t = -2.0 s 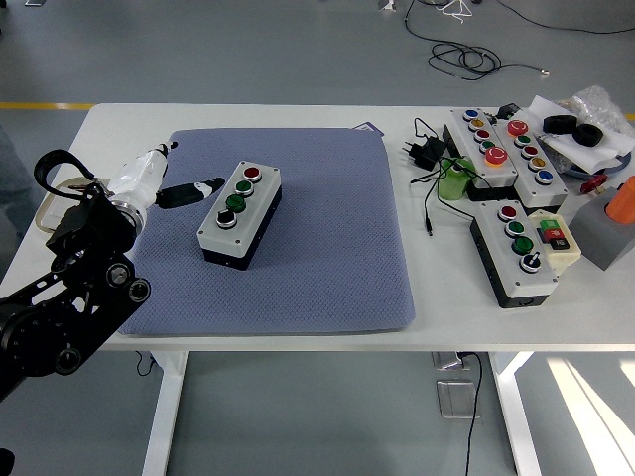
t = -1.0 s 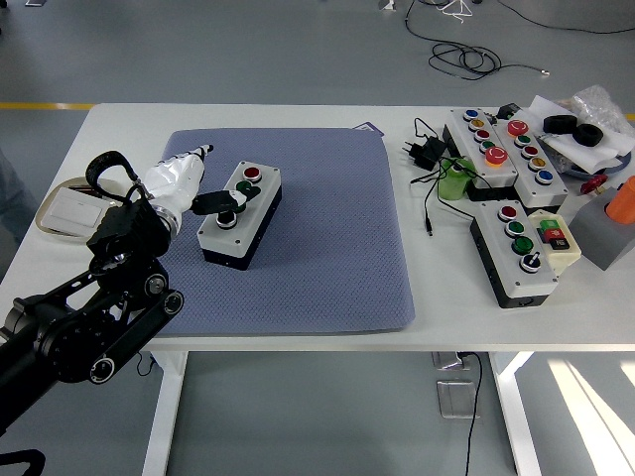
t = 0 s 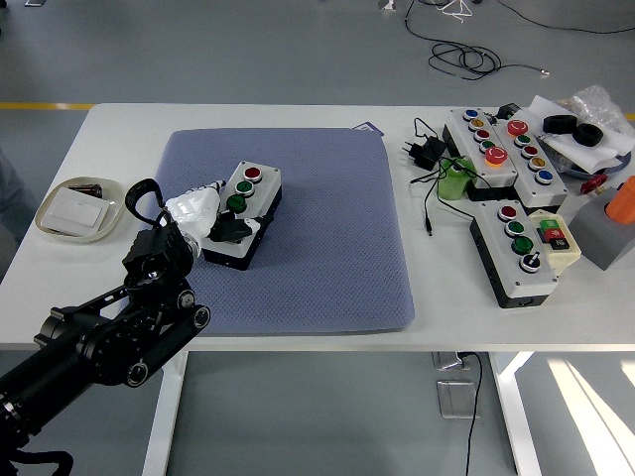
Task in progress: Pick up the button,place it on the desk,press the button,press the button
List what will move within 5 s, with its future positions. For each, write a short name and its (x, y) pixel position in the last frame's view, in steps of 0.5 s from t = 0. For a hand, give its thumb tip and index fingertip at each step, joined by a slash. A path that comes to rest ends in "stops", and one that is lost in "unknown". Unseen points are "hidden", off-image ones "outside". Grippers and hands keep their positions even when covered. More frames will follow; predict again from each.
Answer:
grey four-button control box: (240, 214) (237, 211) (231, 206) (224, 200) (217, 196) (268, 210) (293, 212) (270, 244) stops
white five-fingered robot hand: (268, 219)/(224, 183) (265, 221)/(221, 180) (253, 219)/(212, 181) (237, 209)/(195, 178) (230, 203)/(189, 174) (277, 210)/(247, 182) (293, 213)/(274, 180) (282, 219)/(271, 194) (280, 193)/(281, 173) (291, 204)/(302, 162) (269, 227)/(285, 193)

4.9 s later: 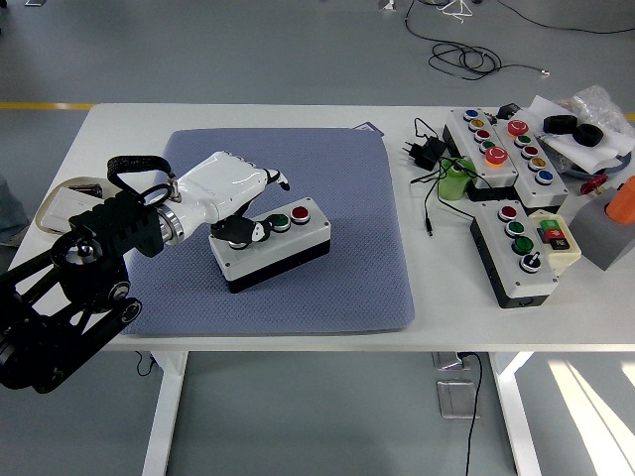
white five-fingered robot hand: (271, 225)/(288, 188) (263, 236)/(275, 211) (275, 231)/(286, 216) (272, 231)/(283, 217) (270, 237)/(283, 218) (271, 234)/(284, 217) (282, 226)/(298, 208) (285, 224)/(300, 207) (280, 228)/(296, 211) (293, 232)/(303, 211) (288, 231)/(298, 209)

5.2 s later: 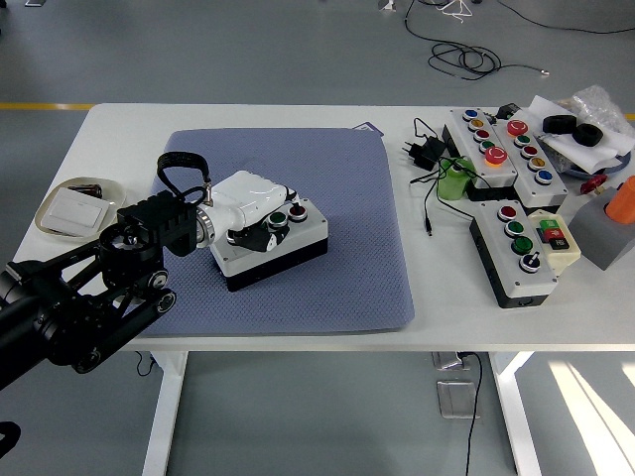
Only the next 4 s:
white five-fingered robot hand: (287, 230)/(297, 208) (281, 229)/(294, 207) (282, 195)/(294, 173) (268, 115)/(266, 93) (216, 62)/(206, 57) (151, 29)/(160, 36) (106, 10)/(137, 18) (108, 19)/(142, 28) (113, 20)/(147, 30)

